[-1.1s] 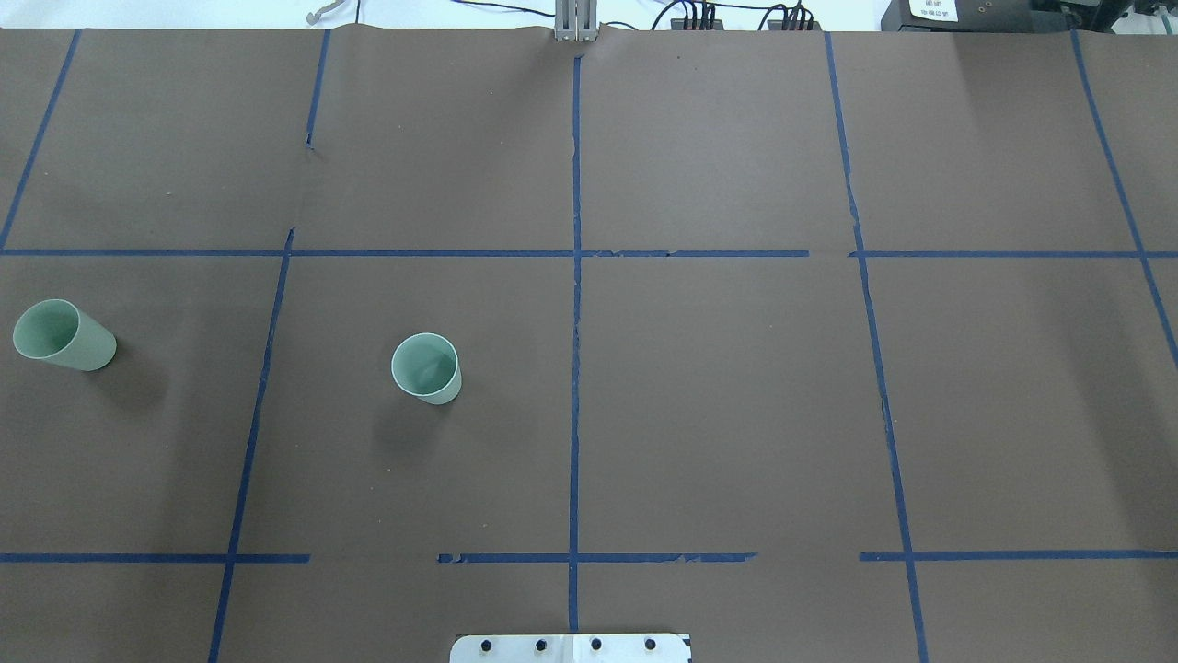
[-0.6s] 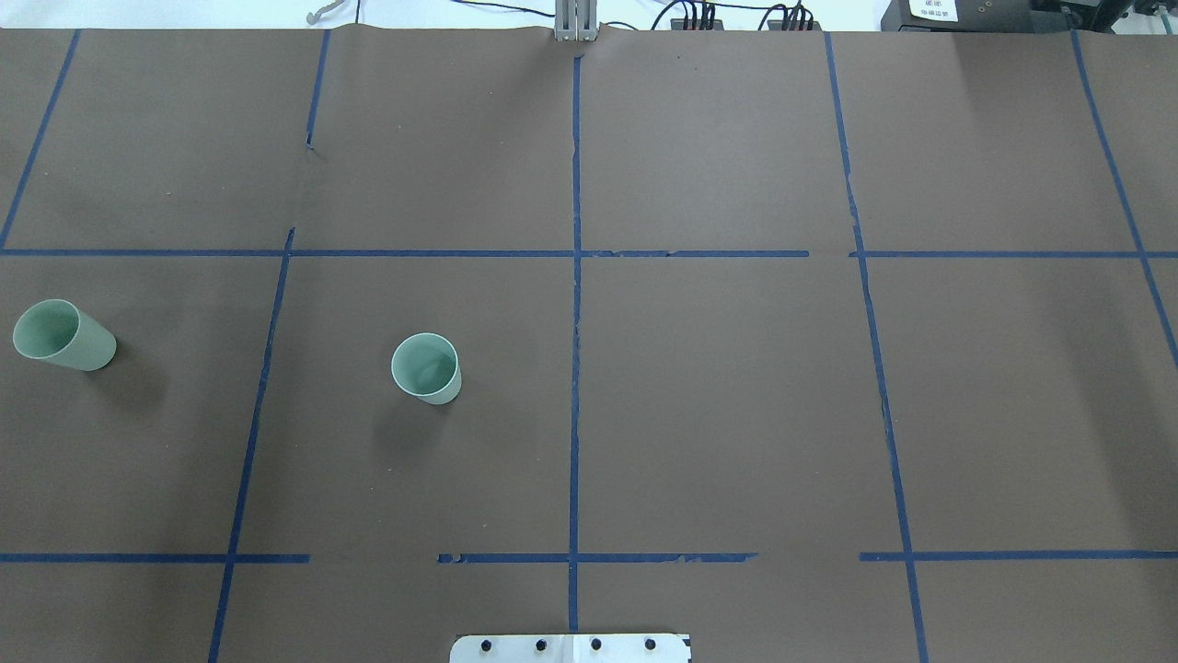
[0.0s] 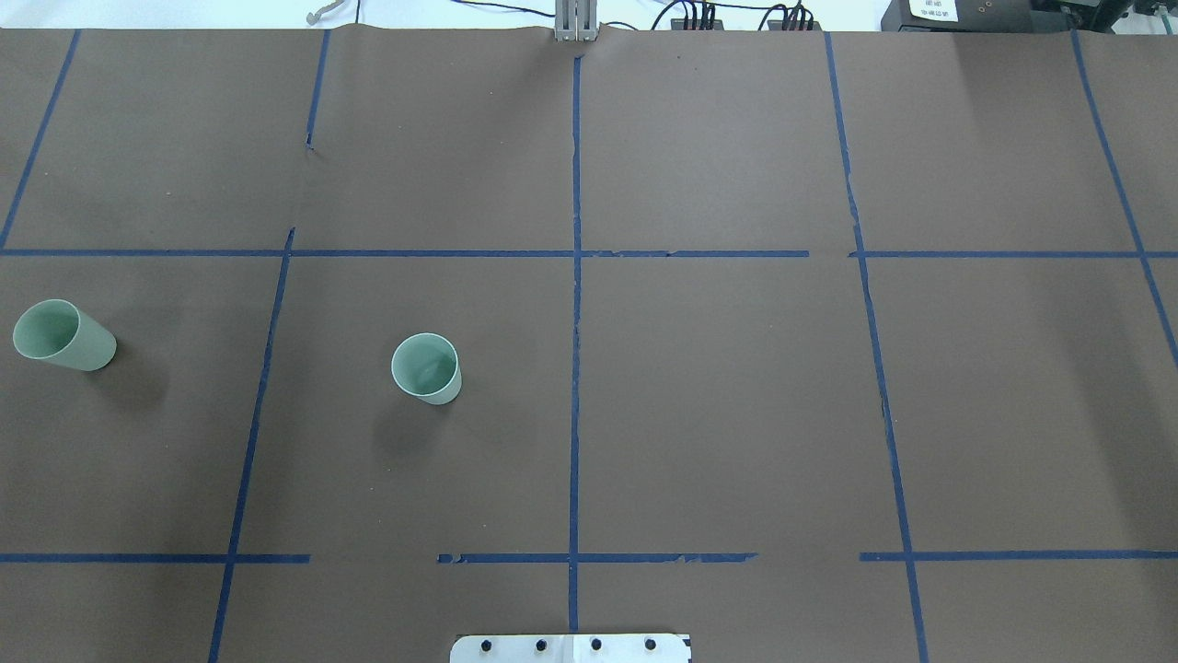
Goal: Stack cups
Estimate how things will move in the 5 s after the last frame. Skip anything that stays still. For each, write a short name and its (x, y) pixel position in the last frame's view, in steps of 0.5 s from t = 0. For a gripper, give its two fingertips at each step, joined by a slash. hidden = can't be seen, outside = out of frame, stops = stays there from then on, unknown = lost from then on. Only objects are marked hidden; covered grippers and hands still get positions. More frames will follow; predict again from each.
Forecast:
pale green cup: (64, 335) (64, 335) (64, 335) (64, 335) (65, 335) (86, 324) (155, 287) (261, 277) (373, 311) (408, 334) (416, 350)
black robot gripper: outside outside outside (35, 316)/(0, 349) (44, 329)/(7, 353) (55, 321)/(40, 328) (122, 285)/(109, 292) (229, 276)/(217, 285) (345, 313)/(334, 322) (383, 330)/(360, 343) (393, 327)/(341, 348)

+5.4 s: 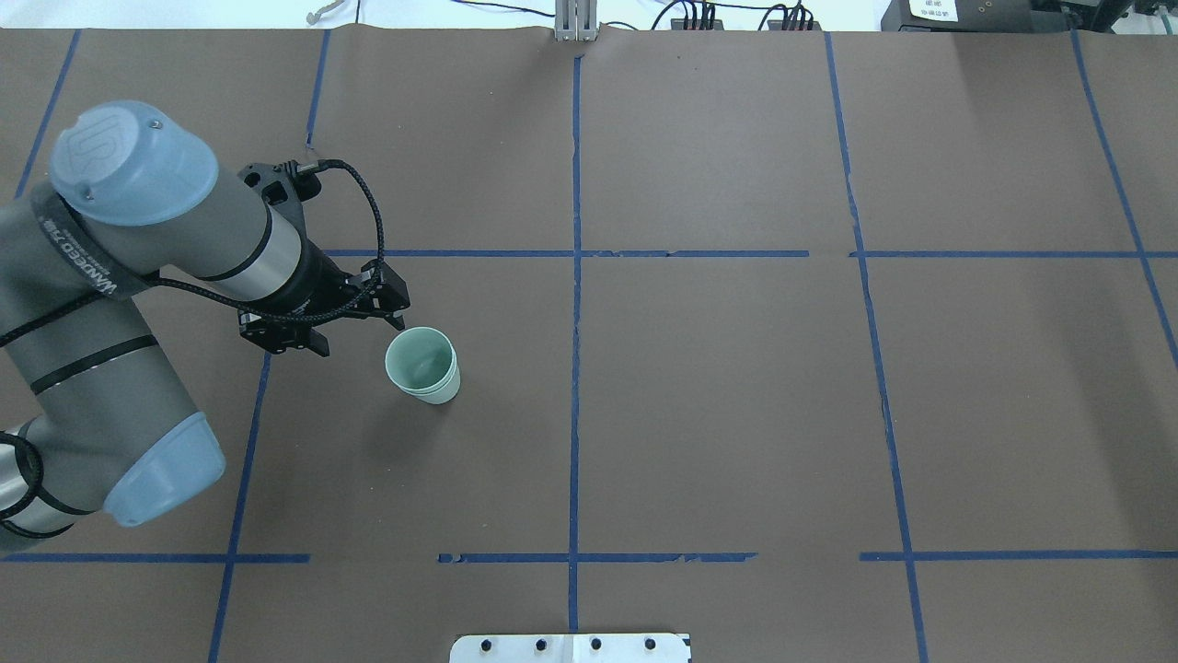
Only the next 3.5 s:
black robot gripper: (401, 324)/(326, 352) (271, 296)/(188, 304) outside outside outside outside outside outside

